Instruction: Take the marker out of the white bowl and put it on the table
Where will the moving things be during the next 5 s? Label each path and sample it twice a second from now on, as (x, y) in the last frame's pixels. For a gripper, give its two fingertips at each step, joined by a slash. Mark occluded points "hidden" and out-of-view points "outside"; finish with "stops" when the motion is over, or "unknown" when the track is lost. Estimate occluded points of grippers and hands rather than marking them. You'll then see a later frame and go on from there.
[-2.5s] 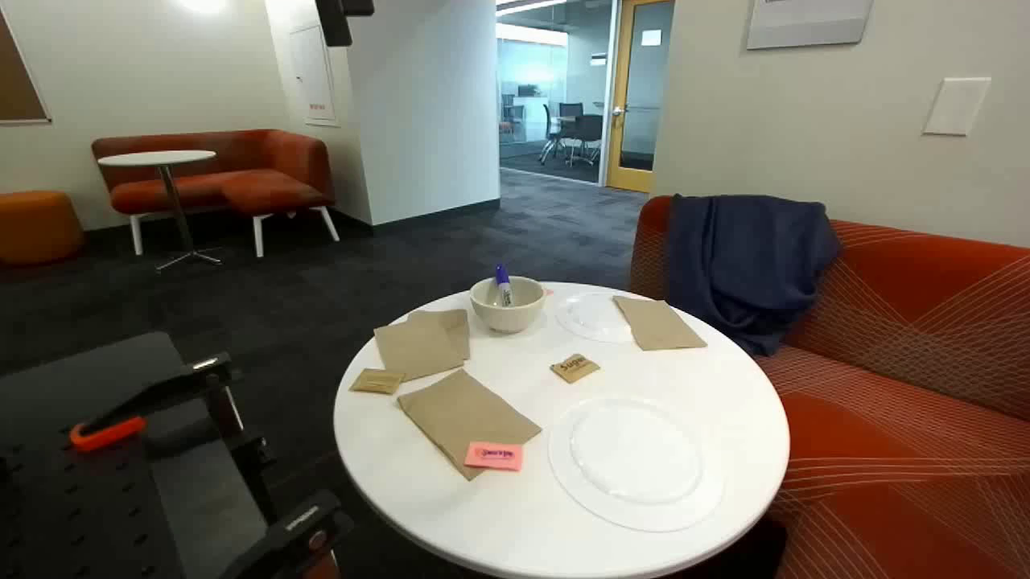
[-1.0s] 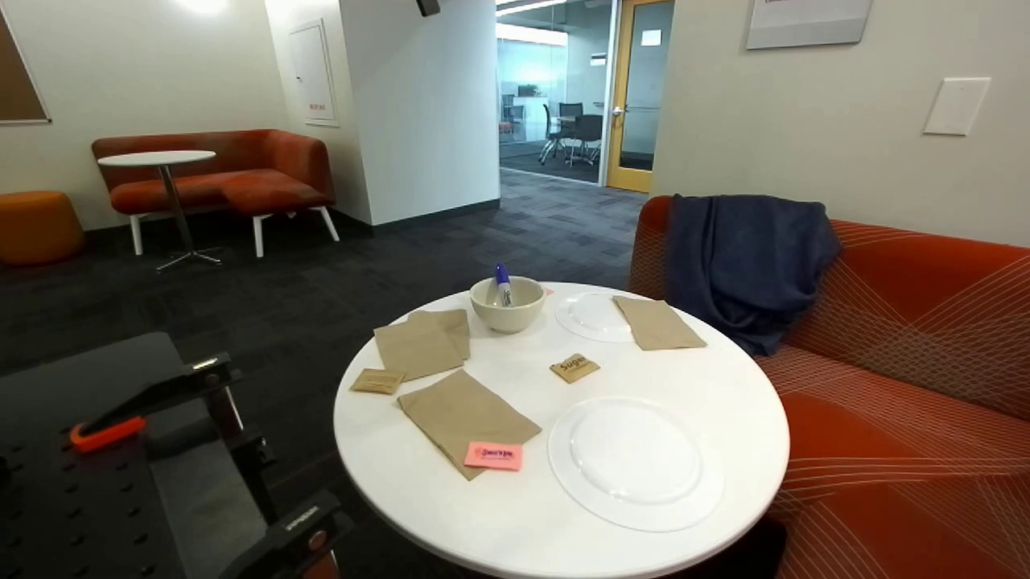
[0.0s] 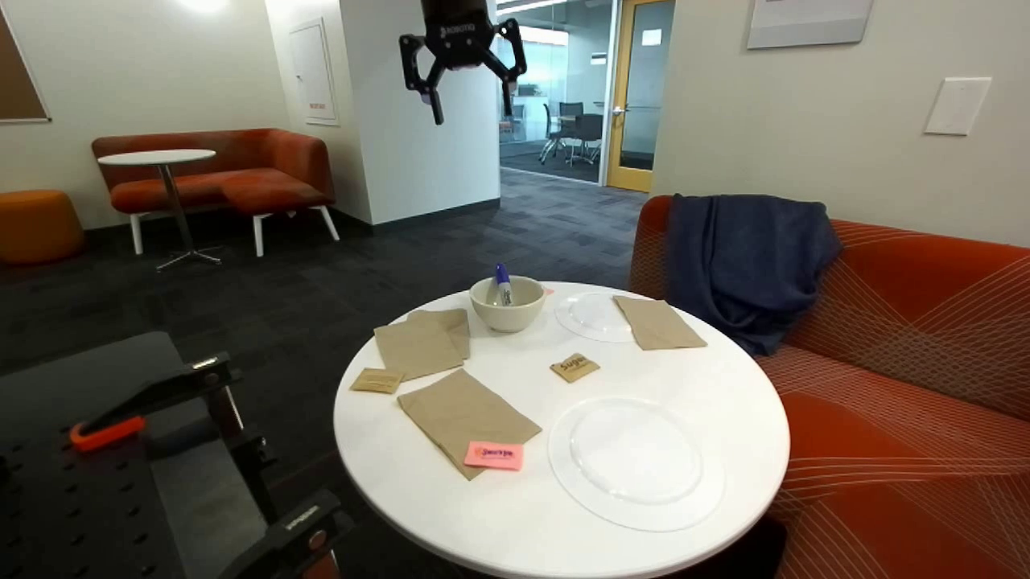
gripper: (507, 114)/(444, 123) (510, 163)/(451, 168) (509, 188)/(452, 191) (508, 189)/(451, 192) (504, 216)/(448, 220) (492, 241)/(467, 243) (503, 253)/(472, 257) (515, 266)/(486, 269) (519, 279)/(491, 281) (520, 288)/(492, 290) (514, 295)/(501, 296)

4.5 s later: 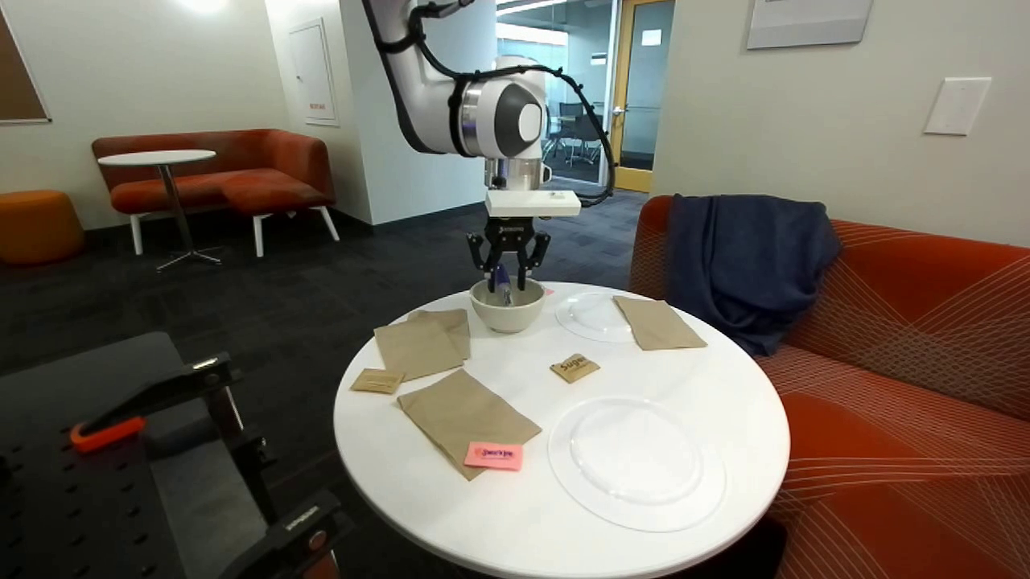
blue-capped marker: (504, 289) (509, 287) (510, 281) (499, 260) (482, 239) (480, 258) (489, 288) (489, 317) (484, 350) (483, 376) (483, 378)
gripper: (520, 288)/(493, 290) (514, 294)/(502, 295) (514, 290)/(502, 291) (503, 261)/(490, 262) (488, 237)/(473, 239) (491, 263)/(474, 263) (501, 294)/(484, 294) (499, 324)/(483, 322) (494, 345)/(477, 343) (514, 345)/(472, 339) (535, 318)/(474, 310)

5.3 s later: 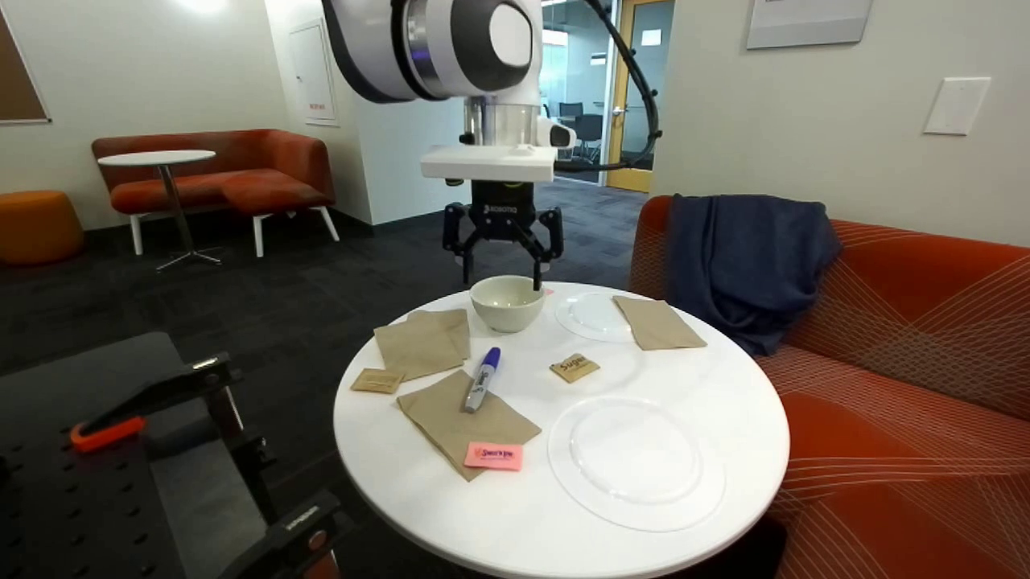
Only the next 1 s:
gripper: (535, 289)/(472, 284) (532, 223)/(467, 223) (529, 200)/(463, 202)

